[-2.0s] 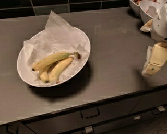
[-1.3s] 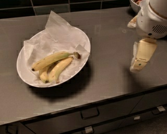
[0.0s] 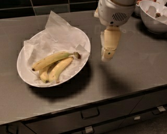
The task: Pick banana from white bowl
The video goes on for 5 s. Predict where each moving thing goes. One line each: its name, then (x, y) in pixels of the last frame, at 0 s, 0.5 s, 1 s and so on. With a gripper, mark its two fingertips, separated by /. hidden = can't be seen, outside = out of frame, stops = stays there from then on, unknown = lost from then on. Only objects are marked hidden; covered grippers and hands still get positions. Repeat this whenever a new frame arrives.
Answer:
robot gripper: (105, 60)/(95, 16) (93, 57)/(81, 13) (80, 54)/(66, 12) (78, 54)/(64, 13) (75, 55)/(61, 16) (72, 58)/(57, 23) (68, 61)/(53, 29) (67, 61)/(52, 30) (64, 60)/(52, 33) (63, 59)/(52, 35) (62, 58)/(52, 37)

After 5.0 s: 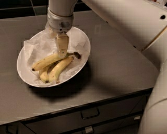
robot gripper: (62, 58)/(52, 37) (61, 61)/(52, 42) (60, 63)/(51, 45) (59, 65)/(50, 47) (59, 66)/(50, 48) (59, 67)/(50, 50) (58, 68)/(50, 51) (57, 66)/(51, 54) (57, 65)/(51, 55) (56, 63)/(52, 56) (56, 63)/(52, 56)

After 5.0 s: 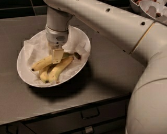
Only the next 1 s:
yellow banana with green stem: (53, 59) (53, 54) (53, 49)
robot gripper: (56, 63)/(52, 56) (56, 58)/(51, 50) (56, 53)/(51, 44)

